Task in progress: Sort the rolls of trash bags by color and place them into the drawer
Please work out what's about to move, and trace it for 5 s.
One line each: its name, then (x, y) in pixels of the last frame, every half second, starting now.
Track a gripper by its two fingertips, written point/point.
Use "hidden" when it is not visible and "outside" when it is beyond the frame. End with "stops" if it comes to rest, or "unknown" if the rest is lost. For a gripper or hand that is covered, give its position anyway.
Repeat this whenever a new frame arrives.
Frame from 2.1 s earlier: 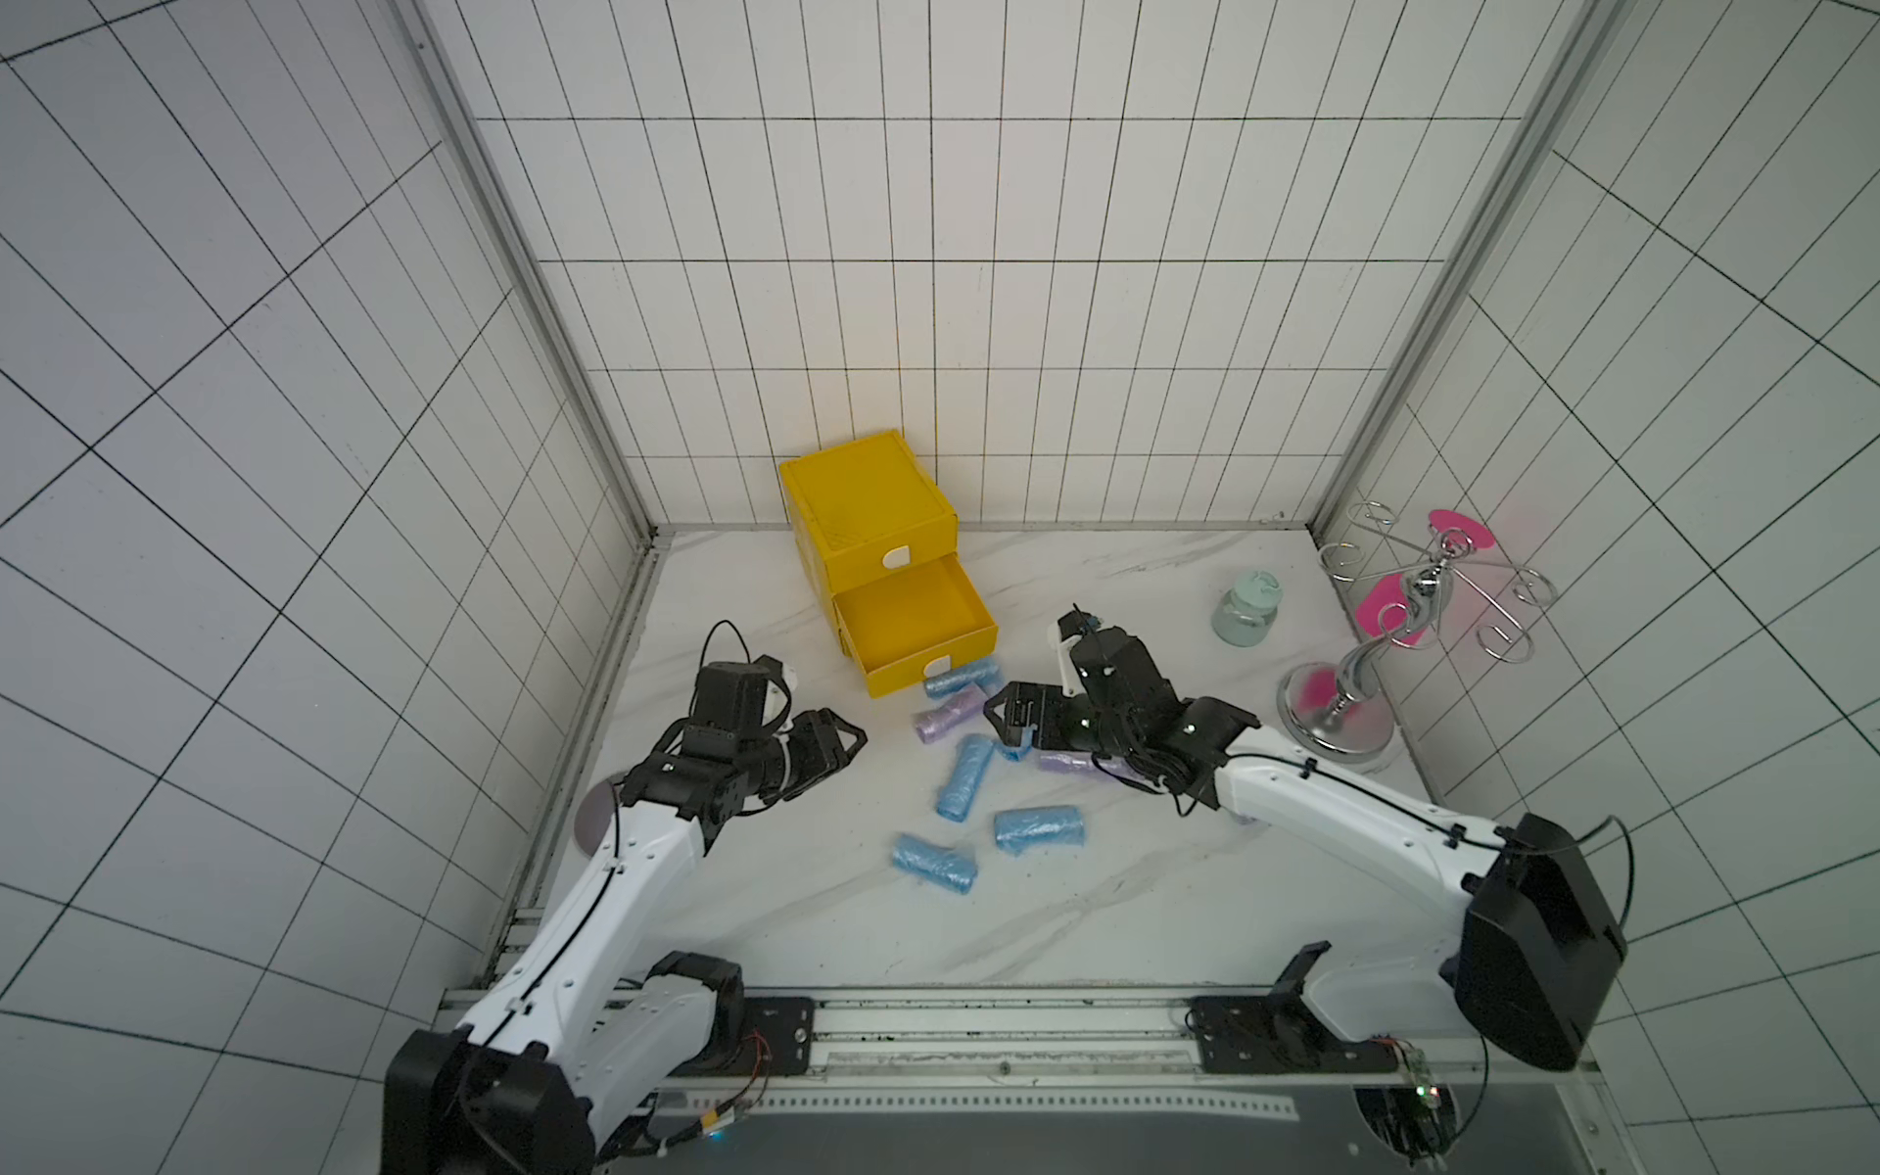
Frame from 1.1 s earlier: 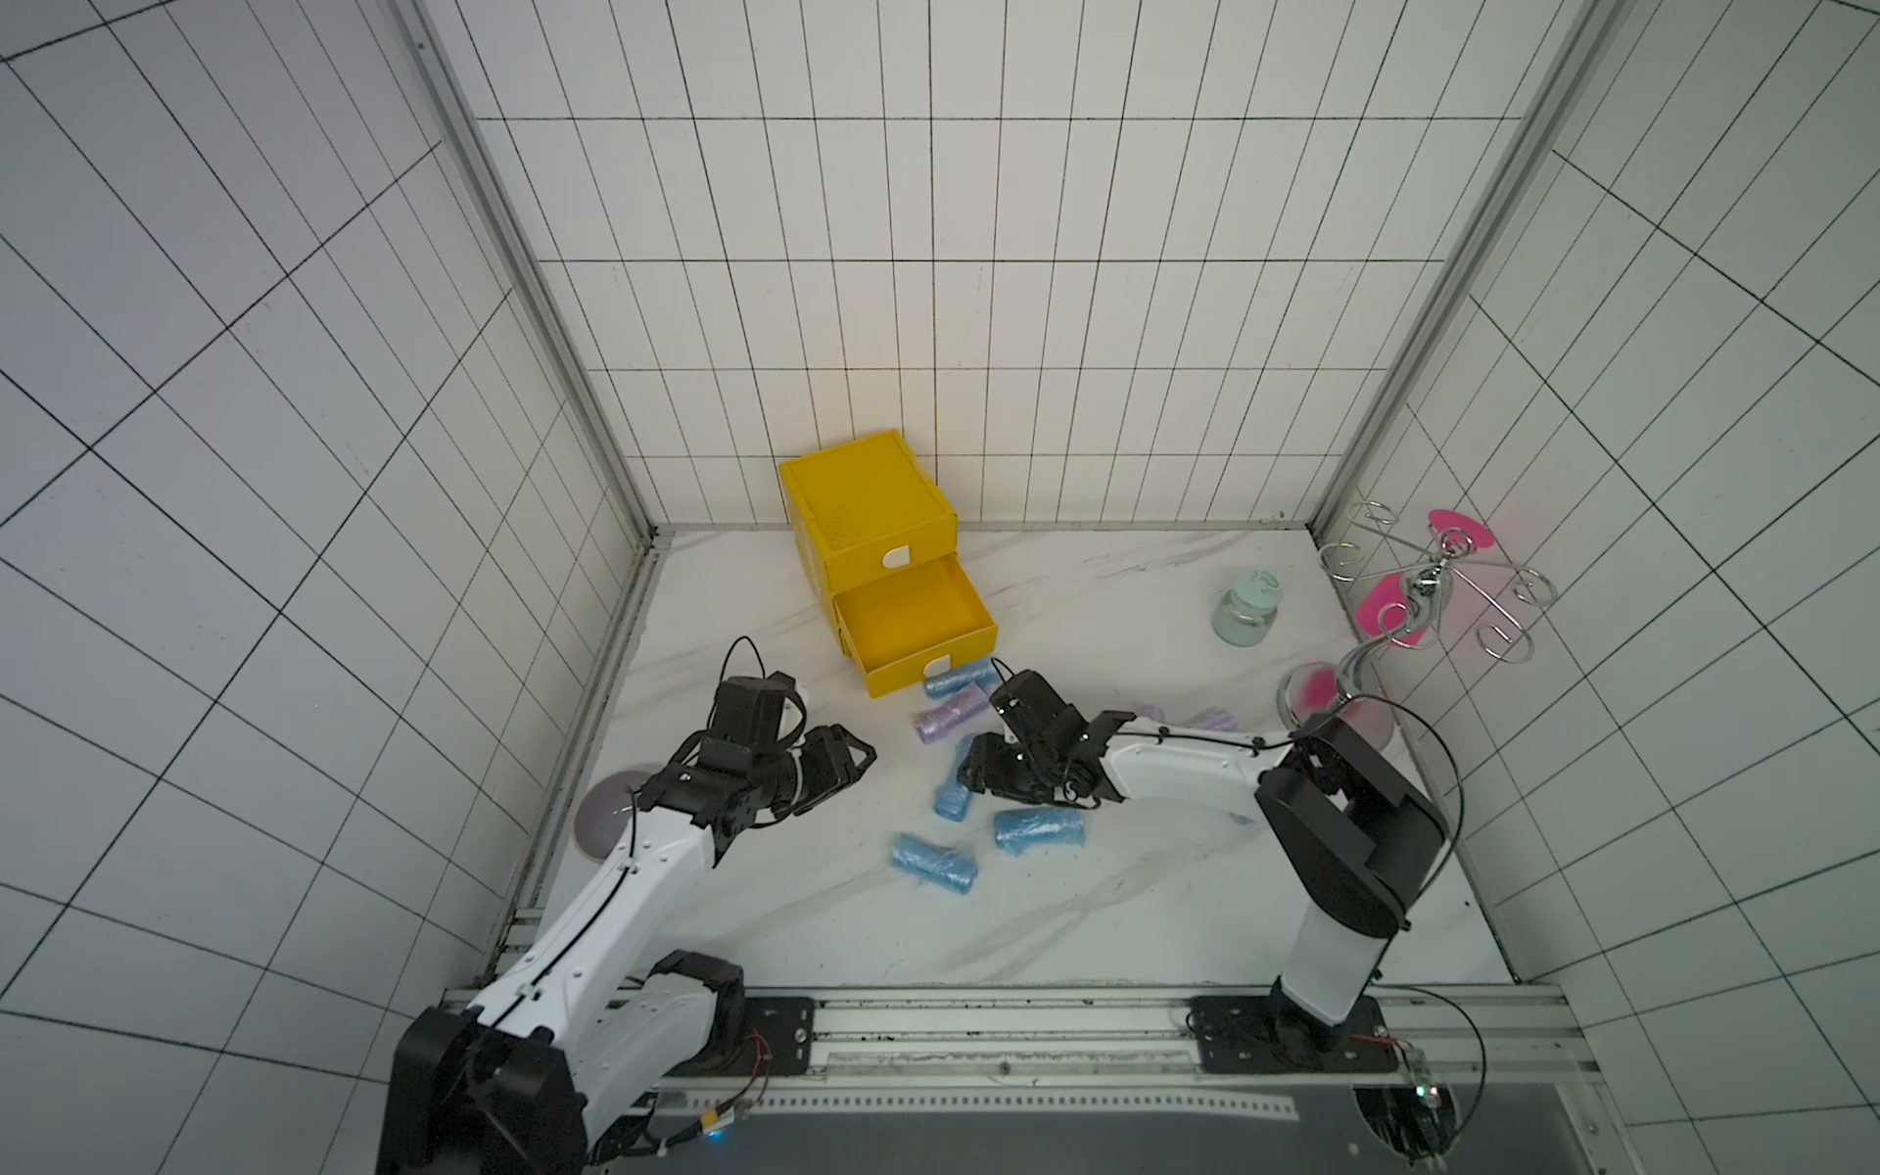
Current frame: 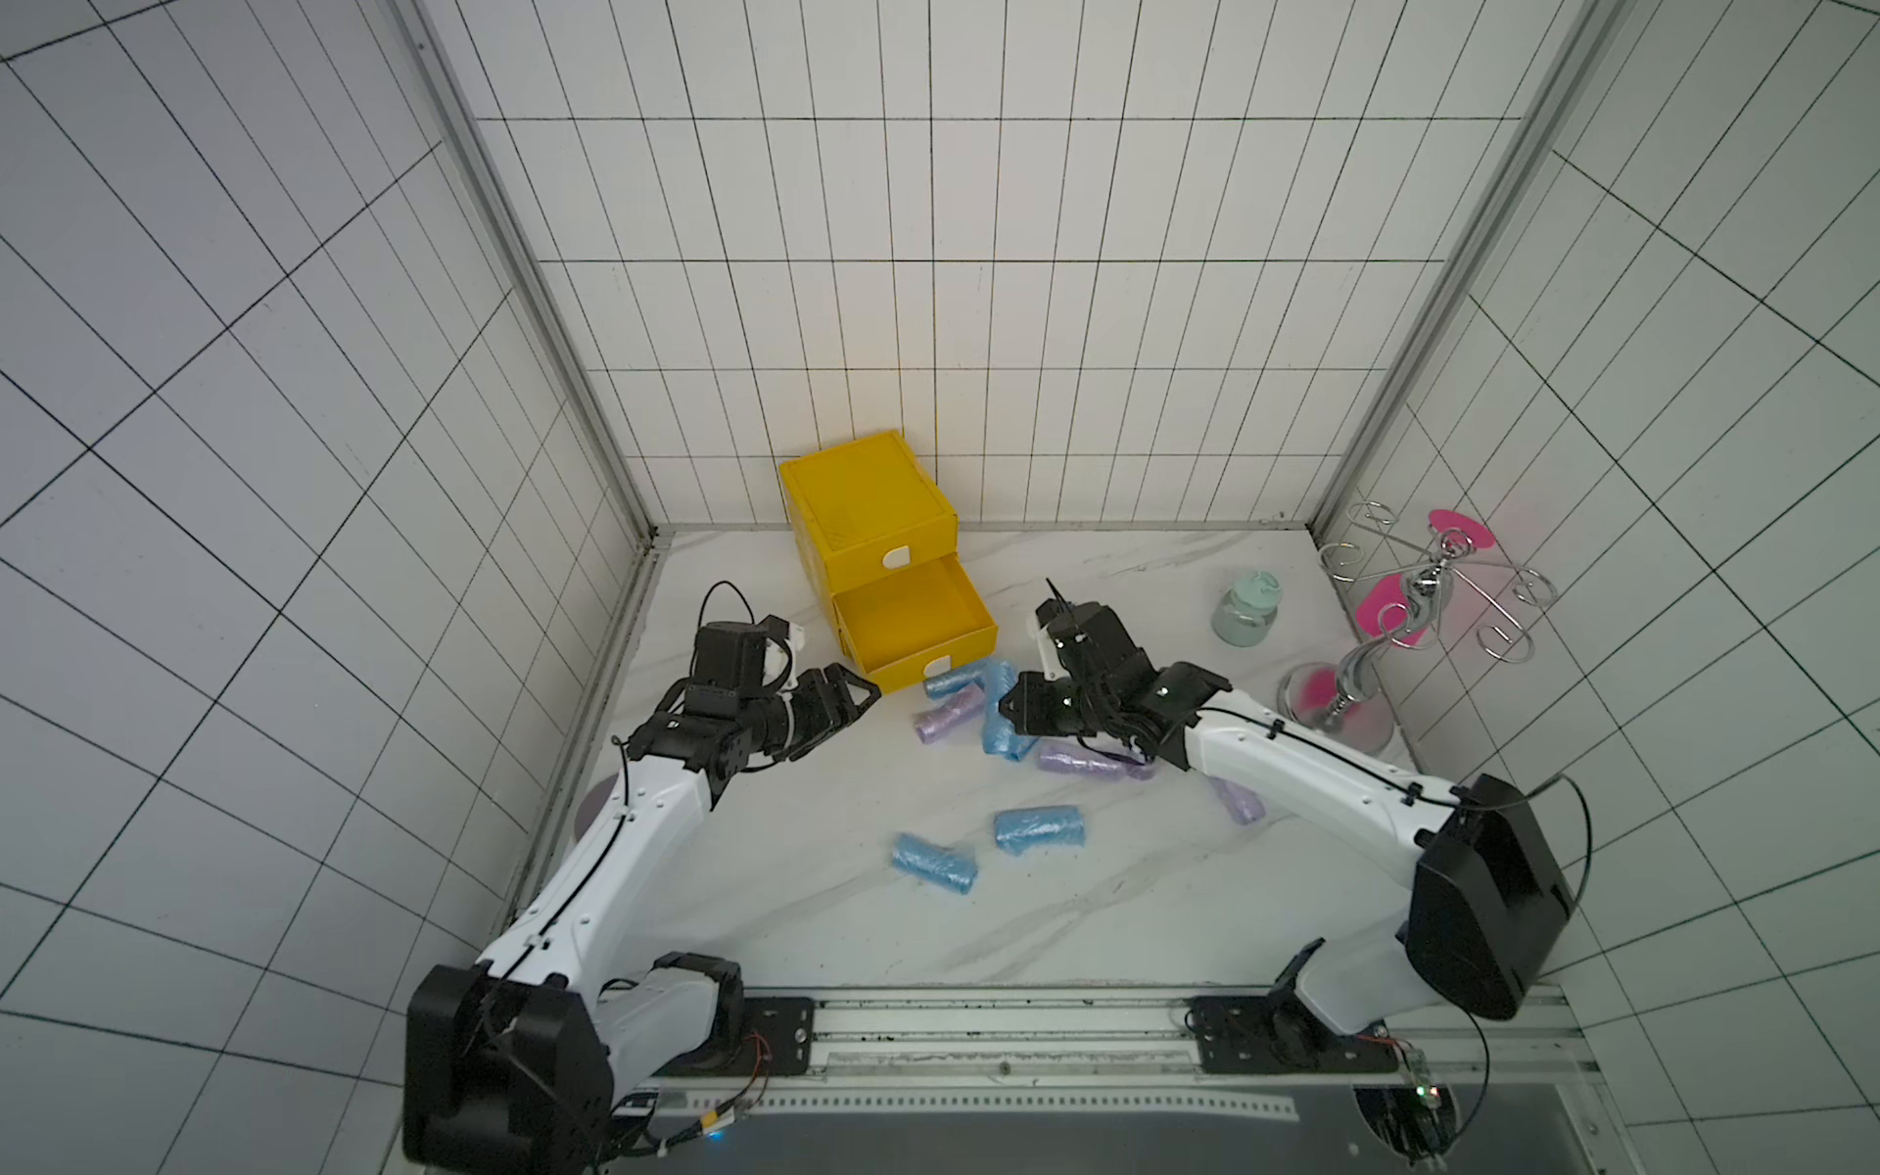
blue trash bag roll: (999, 708) (973, 579) (955, 585) (958, 608) (937, 614) stops
blue trash bag roll: (1031, 723) (1031, 723) (1031, 723) (1031, 723) (1031, 723) (1031, 723) (1031, 721) (1035, 706) (1034, 629) (968, 587) (966, 604)
robot's left gripper: (840, 718)/(878, 692) (835, 684)/(883, 649) (829, 695)/(876, 659) (826, 699)/(871, 663) (823, 716)/(871, 682) (850, 752)/(902, 724) (853, 758)/(906, 730) (852, 757)/(906, 729) (835, 702)/(885, 670) (831, 680)/(877, 647) (832, 682)/(877, 649)
robot's right gripper: (1003, 705)/(1009, 706) (976, 578)/(982, 577) (956, 581)/(961, 580) (955, 591)/(982, 584) (984, 596)/(1006, 594) (1037, 702)/(1062, 707) (1025, 711)/(1052, 723) (1033, 710)/(1041, 713) (1037, 619)/(1045, 620) (964, 575)/(973, 574) (959, 574)/(970, 572)

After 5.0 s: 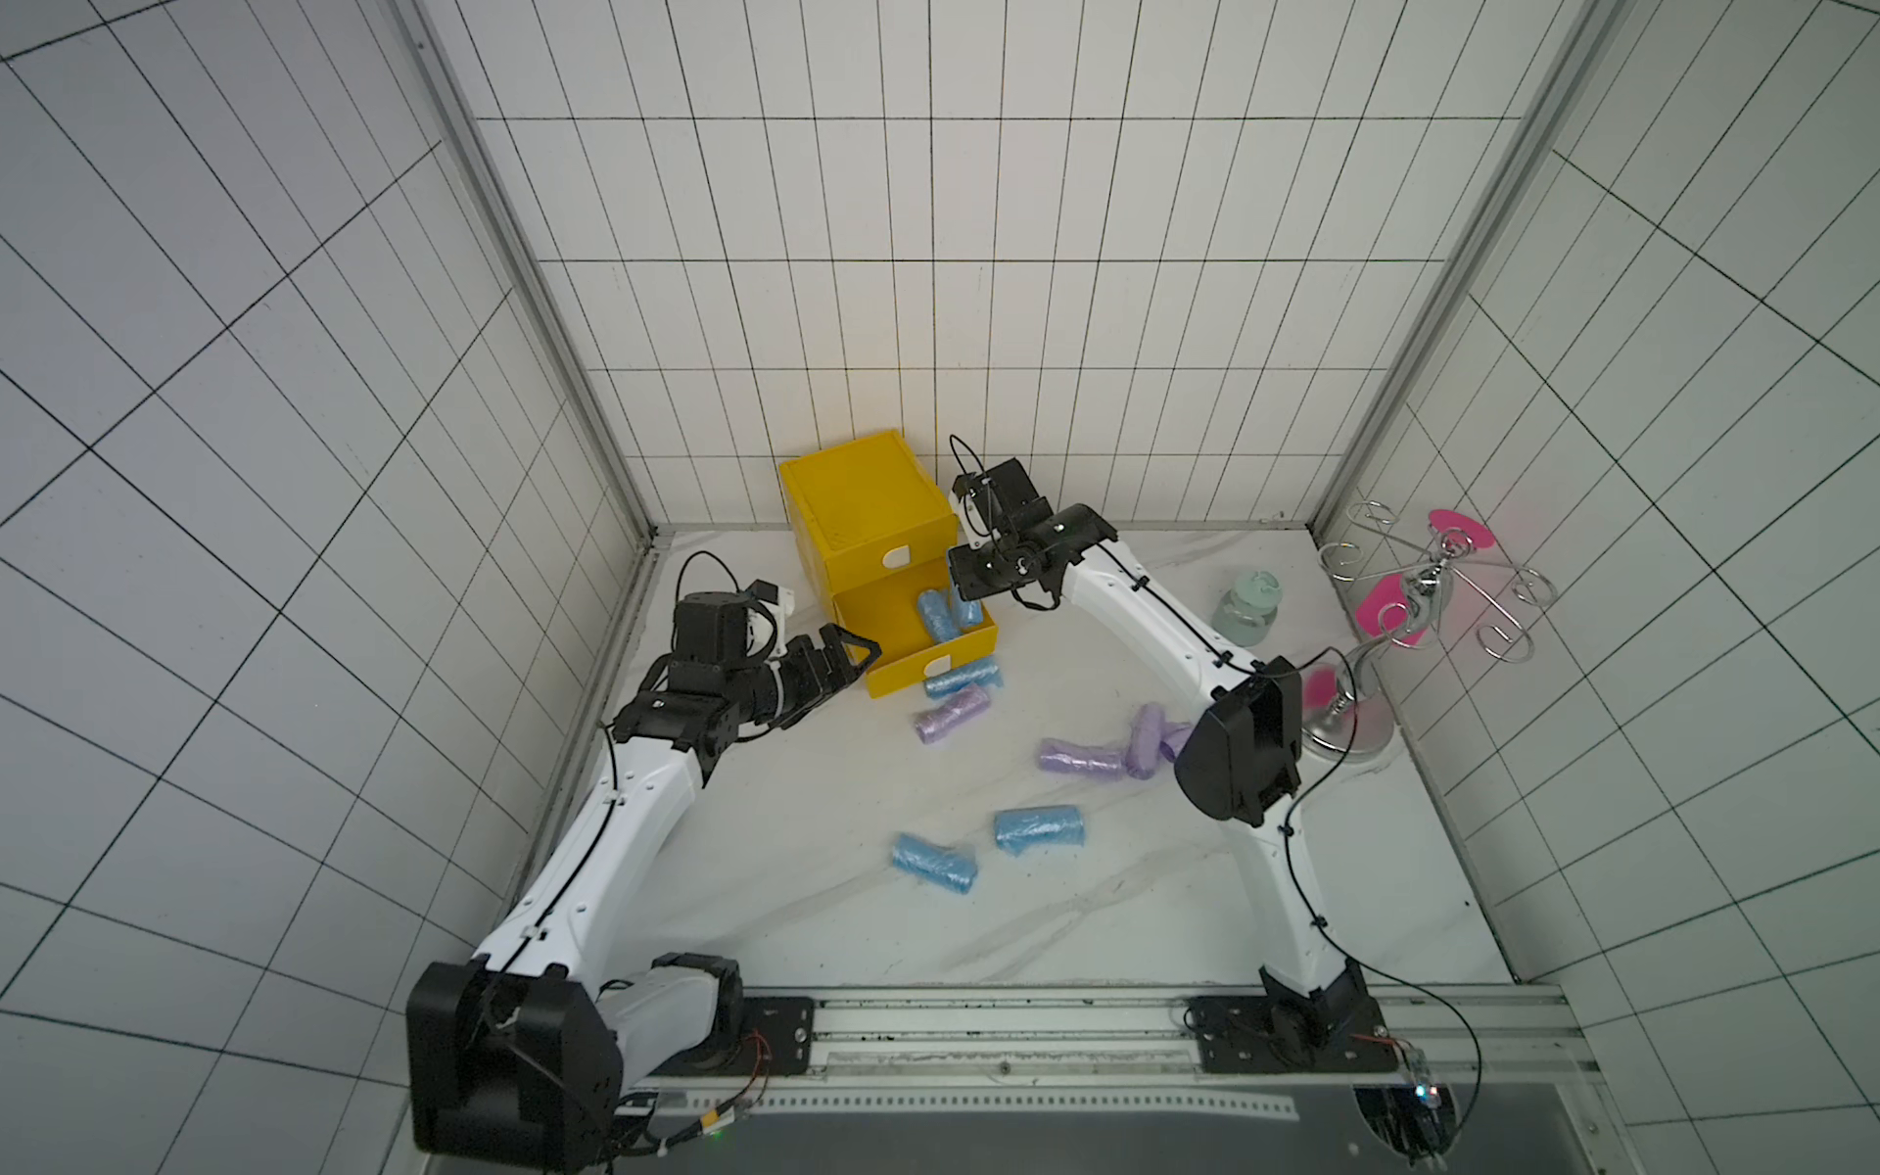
blue trash bag roll: (1037, 828) (1037, 828) (1037, 828) (1037, 828) (1037, 828) (1026, 815) (1009, 805) (994, 760) (967, 661) (890, 623) (866, 637)
robot's left gripper: (832, 683)/(877, 650) (831, 684)/(877, 651) (857, 735)/(908, 712) (875, 787)/(929, 766) (880, 783)/(932, 763) (881, 781)/(934, 761) (865, 772)/(916, 748) (846, 741)/(893, 712) (829, 688)/(873, 655) (814, 678)/(855, 641) (816, 686)/(856, 648)
robot's right gripper: (958, 576)/(972, 572) (955, 574)/(979, 568) (1004, 632)/(1034, 630) (1029, 819)/(1069, 825) (1021, 841)/(1071, 858) (1002, 810)/(1055, 824) (988, 794)/(1026, 799) (993, 771)/(1008, 772) (954, 647)/(968, 645) (882, 614)/(896, 612) (859, 614)/(892, 610)

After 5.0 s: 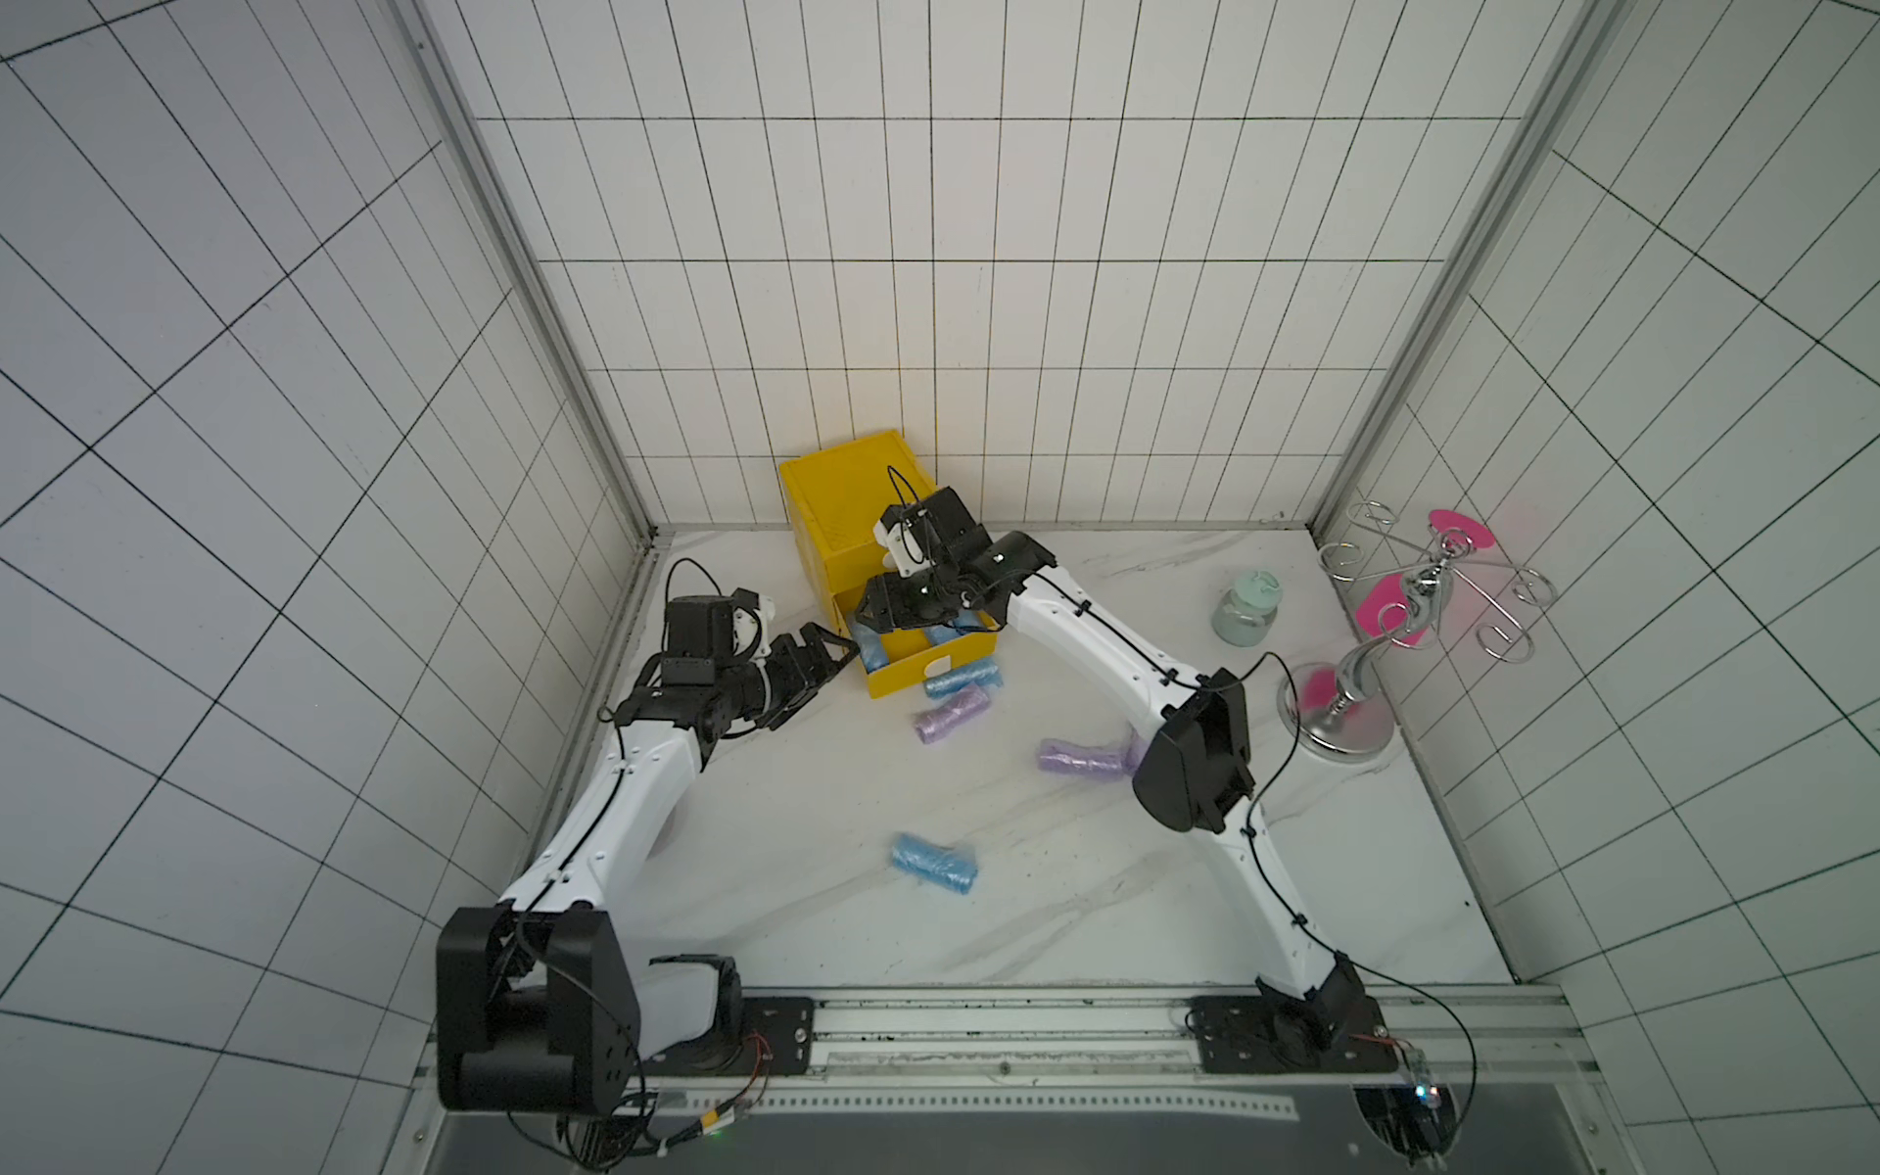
blue trash bag roll: (934, 861) (934, 861) (934, 861) (934, 861) (938, 833) (943, 801) (934, 724) (895, 623) stops
robot's left gripper: (816, 686)/(856, 648) (815, 705)/(855, 669) (819, 779)/(857, 736) (817, 809)/(854, 767) (818, 821)/(855, 777) (824, 812)/(859, 768) (831, 709)/(863, 669) (833, 675)/(863, 634) (834, 682)/(863, 640) (833, 689)/(865, 650) (848, 737)/(888, 702)
robot's right gripper: (859, 614)/(892, 610) (875, 612)/(907, 605) (900, 783)/(935, 759) (907, 869)/(944, 836) (918, 872)/(939, 853) (927, 855)/(938, 846) (930, 706)/(940, 702) (887, 613)/(896, 611) (880, 602)/(895, 602) (885, 586)/(912, 585) (1018, 631)/(1035, 636)

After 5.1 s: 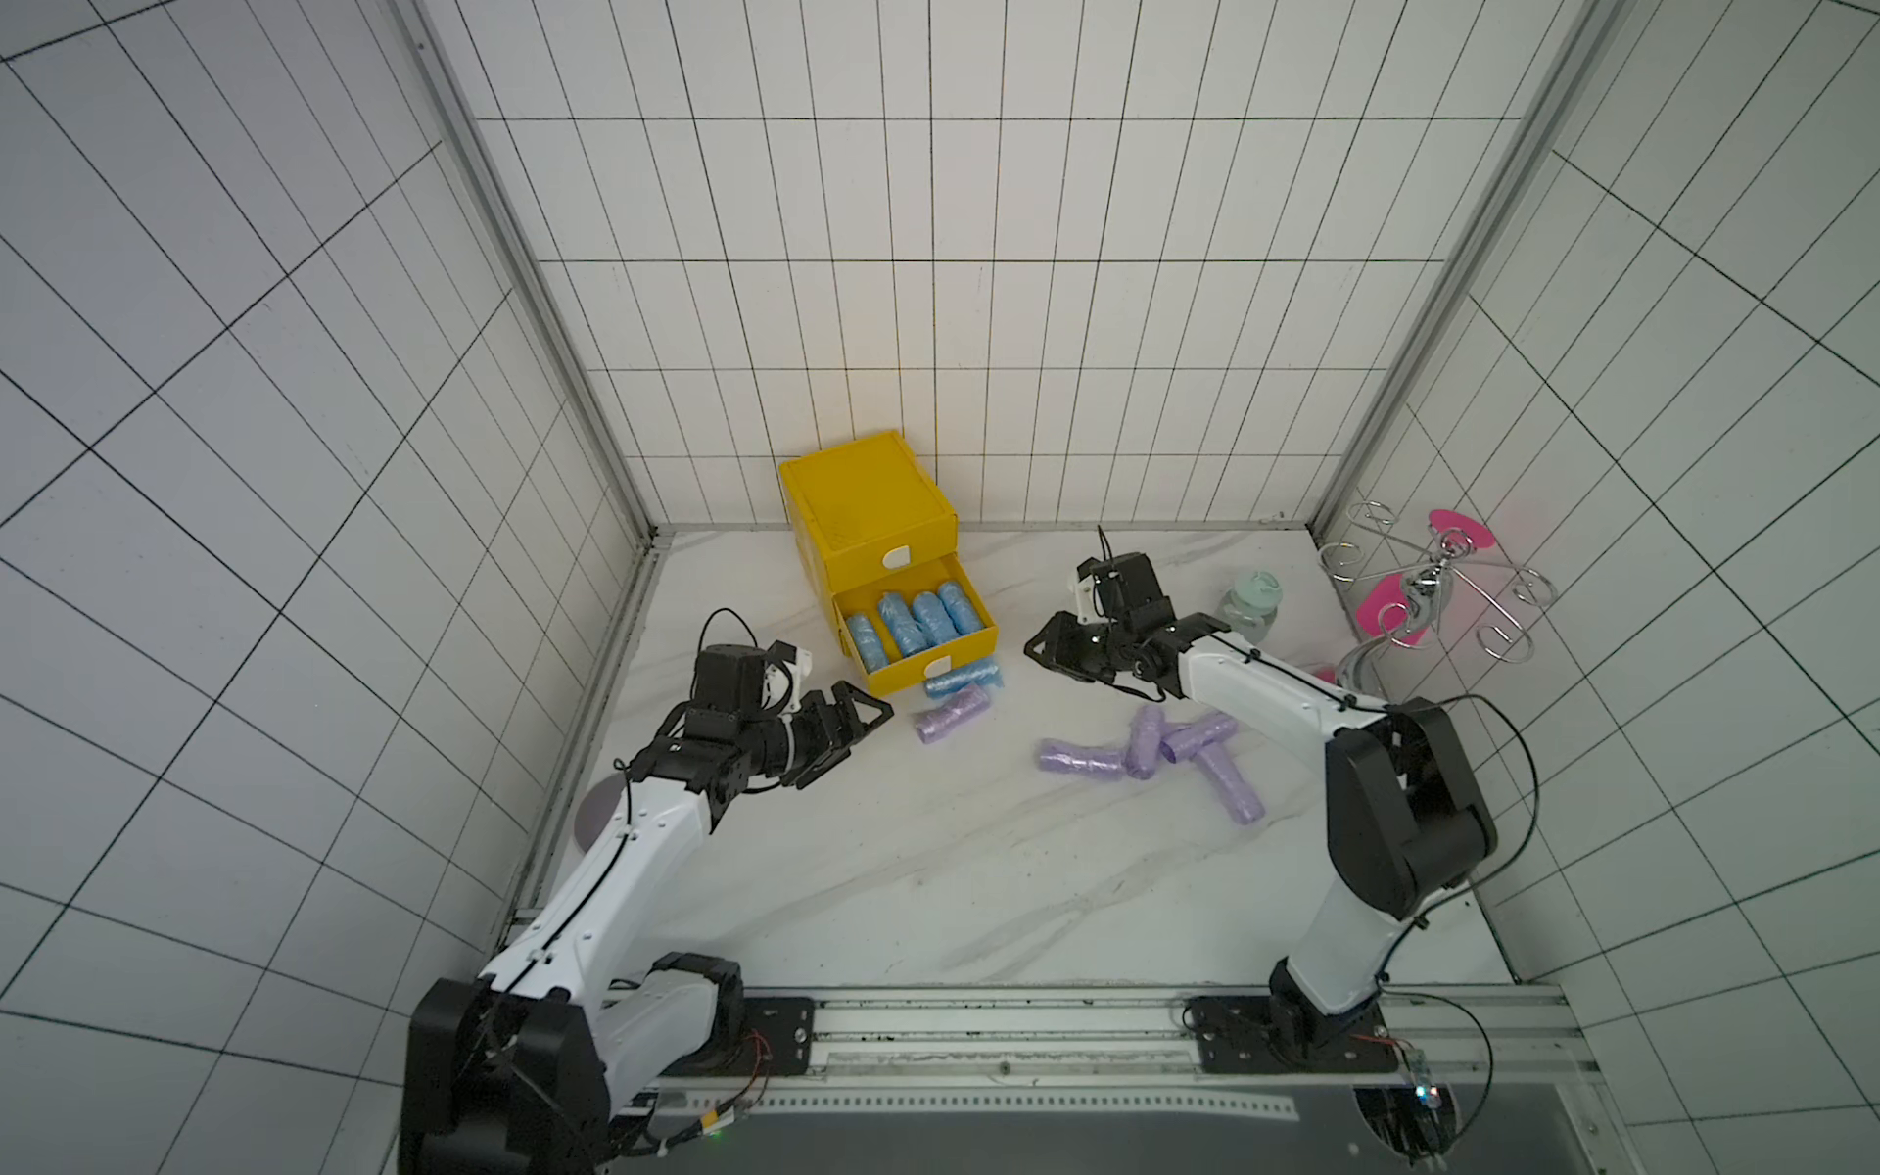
blue trash bag roll: (960, 679) (960, 679) (960, 679) (960, 677) (965, 706) (972, 758) (975, 752) (975, 756) (975, 764) (979, 744) (950, 670)
purple trash bag roll: (952, 714) (952, 714) (952, 714) (952, 714) (944, 736) (931, 773) stops
robot's left gripper: (849, 746)/(890, 710) (849, 755)/(890, 718) (850, 757)/(891, 720) (851, 755)/(892, 718) (851, 757)/(891, 720) (854, 758)/(894, 722) (849, 776)/(890, 741) (841, 793)/(882, 757) (839, 798)/(881, 760) (838, 767)/(878, 729) (830, 693)/(865, 653)
robot's right gripper: (1024, 649)/(1040, 655) (1001, 674)/(1017, 686) (992, 655)/(1008, 670) (984, 660)/(989, 665) (1018, 680)/(1020, 681) (992, 776)/(1014, 787) (972, 762)/(1013, 750) (956, 763)/(991, 739) (969, 766)/(986, 754) (1001, 759)/(1004, 757) (954, 664)/(958, 663)

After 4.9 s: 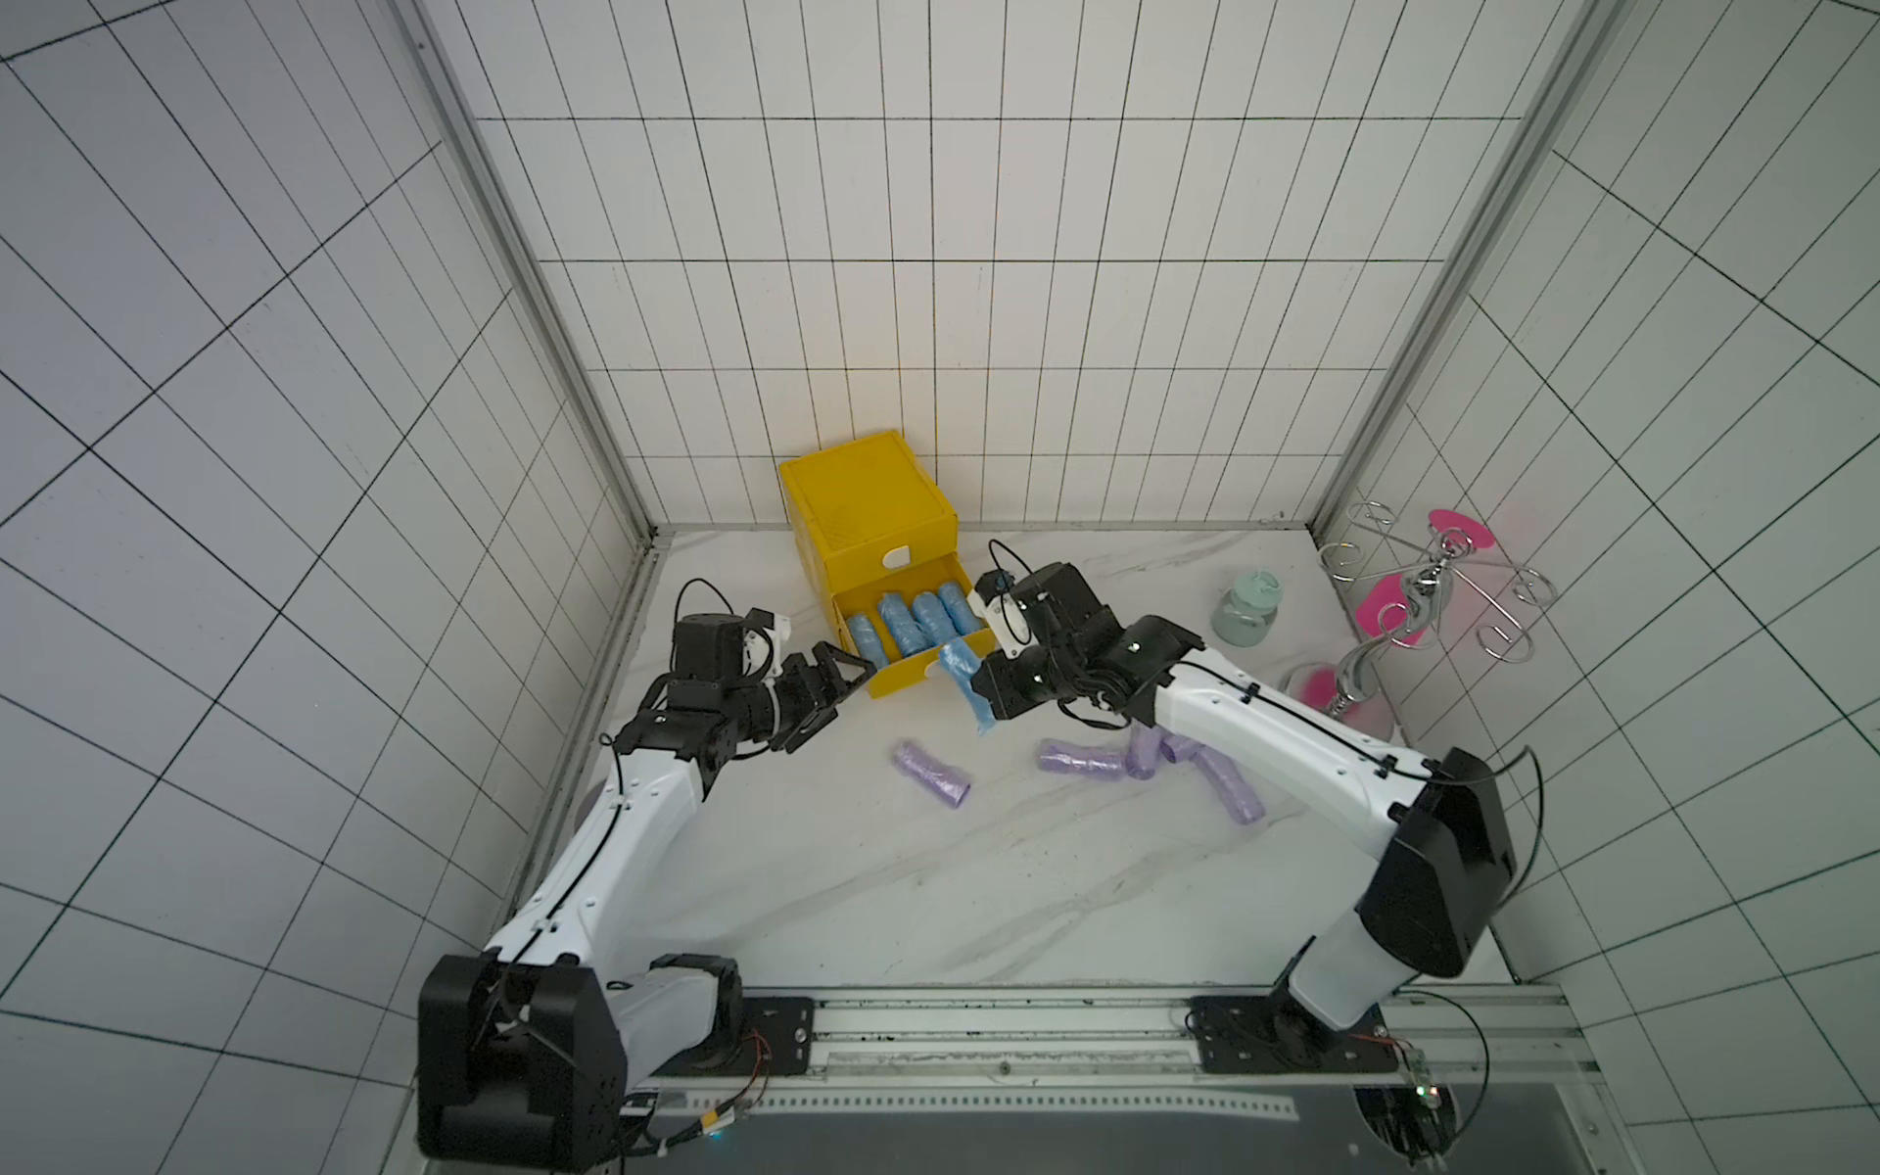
blue trash bag roll: (931, 617) hidden (931, 617) (931, 617) (931, 617) (931, 617) (927, 611) (915, 595) (905, 581) (899, 573) (891, 561)
blue trash bag roll: (958, 608) hidden hidden (958, 608) (958, 608) (958, 608) (952, 602) (937, 586) (926, 572) (919, 564) (913, 552)
blue trash bag roll: (866, 637) (866, 637) (866, 638) (866, 640) (866, 640) (866, 640) (862, 634) (850, 619) (842, 605) (838, 597) (834, 585)
blue trash bag roll: (902, 623) hidden (903, 623) (906, 623) (908, 623) (908, 623) (903, 617) (891, 602) (883, 590) (880, 582) (873, 570)
blue trash bag roll: (969, 681) (891, 630) (882, 616) (886, 625) (887, 629) (887, 629) (882, 623) (869, 608) (859, 596) (856, 588) (851, 578)
yellow drawer: (913, 626) (913, 626) (913, 626) (913, 626) (913, 626) (913, 626) (908, 621) (894, 608) (885, 596) (880, 588) (873, 576)
robot's left gripper: (836, 707)/(872, 668) (814, 679)/(845, 637) (813, 678)/(843, 635) (810, 670)/(841, 628) (789, 609)/(826, 571) (785, 557)/(824, 522) stops
robot's right gripper: (976, 685)/(980, 683) (890, 626)/(893, 626) (887, 618)/(892, 618) (873, 616)/(901, 616) (931, 593)/(937, 593) (954, 665)/(958, 665) (948, 664)/(952, 665) (929, 639)/(933, 640) (926, 624)/(929, 625) (924, 606)/(928, 608) (913, 584)/(917, 586)

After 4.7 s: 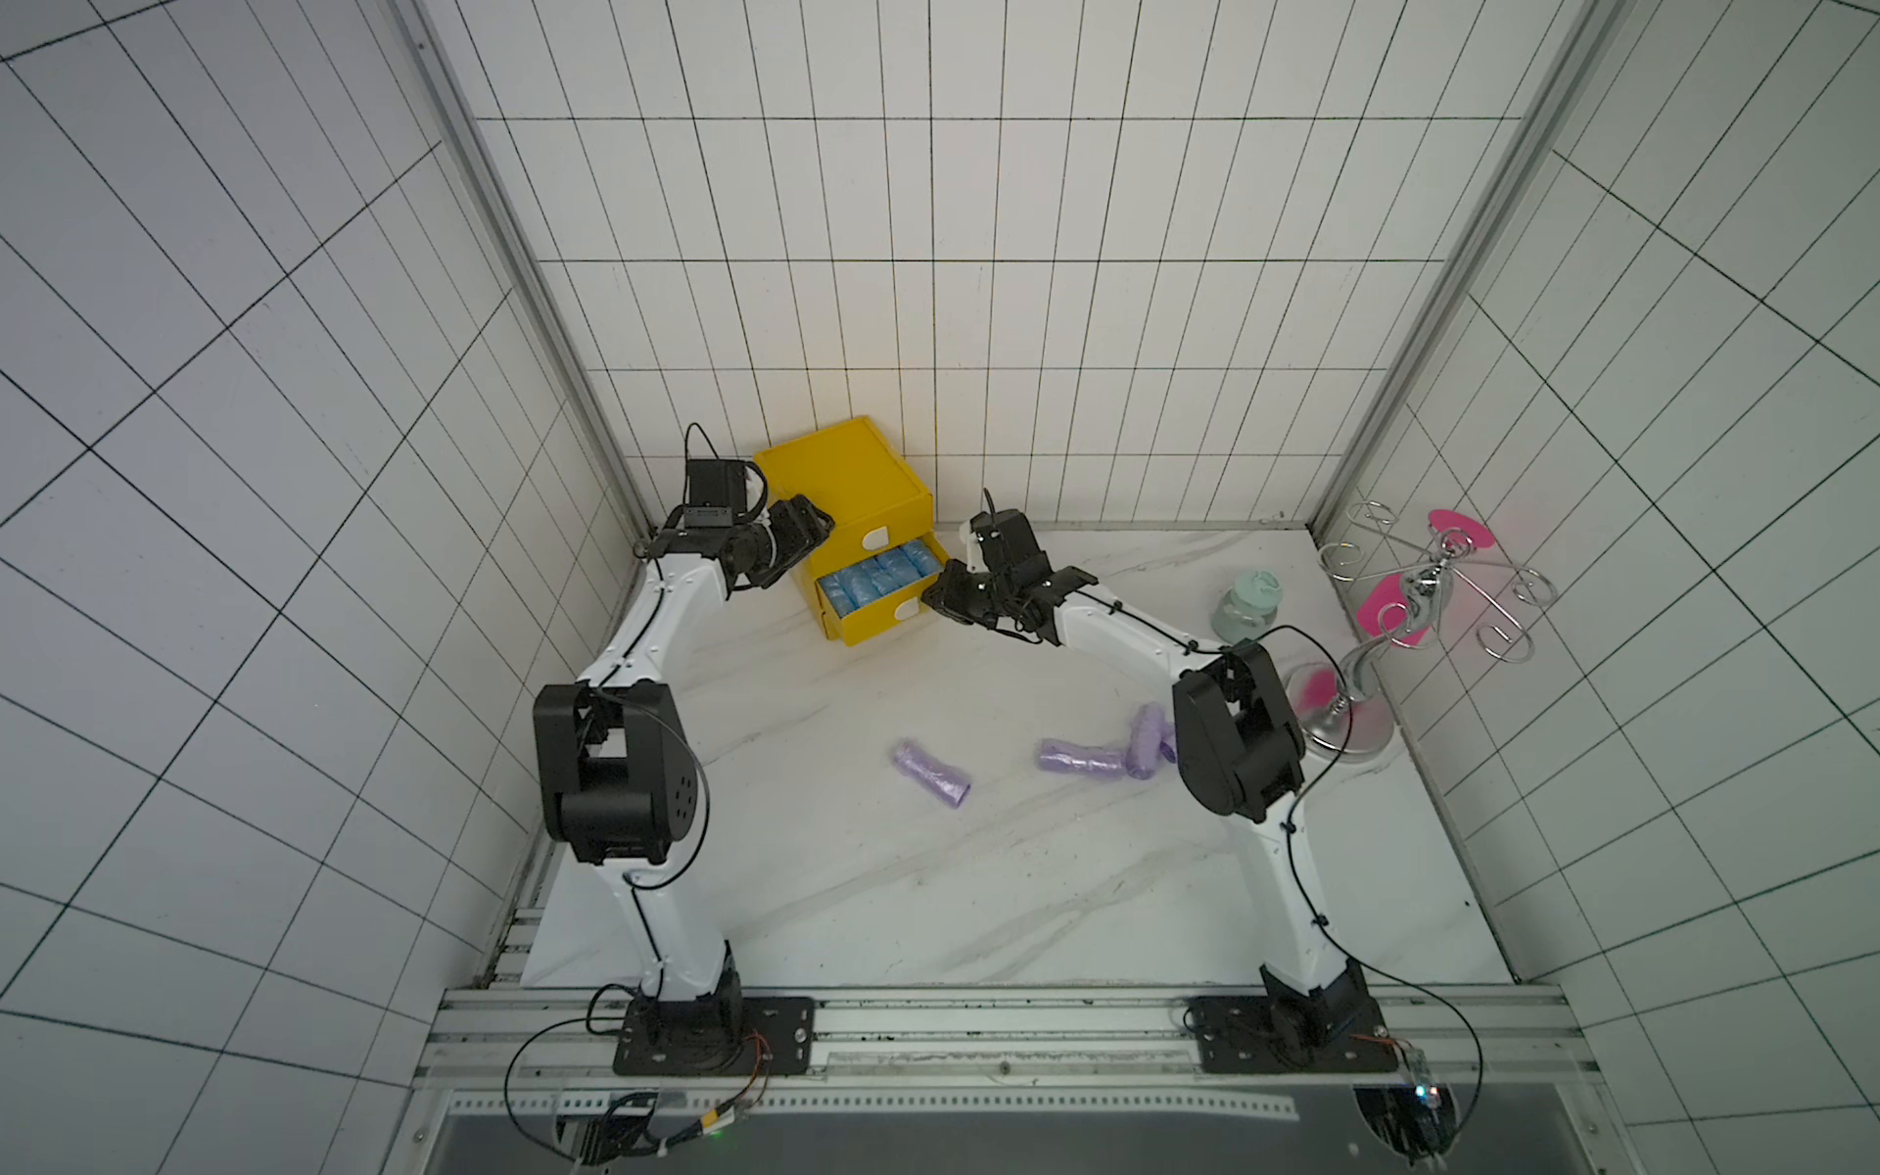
yellow drawer: (878, 585) (869, 570) (864, 561) (864, 561) (864, 561) (864, 561) (864, 561) (860, 562) (848, 569) stops
robot's left gripper: (798, 555)/(835, 524) (798, 555)/(835, 524) (798, 554)/(835, 523) (775, 579)/(809, 547) (772, 632)/(802, 599) (773, 640)/(803, 601) (772, 618)/(790, 571) (791, 622)/(801, 575) (778, 638)/(787, 590) (755, 612)/(765, 563) (762, 605)/(770, 560)
robot's right gripper: (925, 593)/(930, 595) (905, 584)/(909, 586) (894, 565)/(897, 569) (939, 562)/(945, 567) (969, 561)/(988, 581) (941, 530)/(953, 554) (924, 528)/(935, 552) (925, 546)/(934, 567) (915, 563)/(923, 583) (918, 559)/(928, 579) (901, 546)/(911, 566)

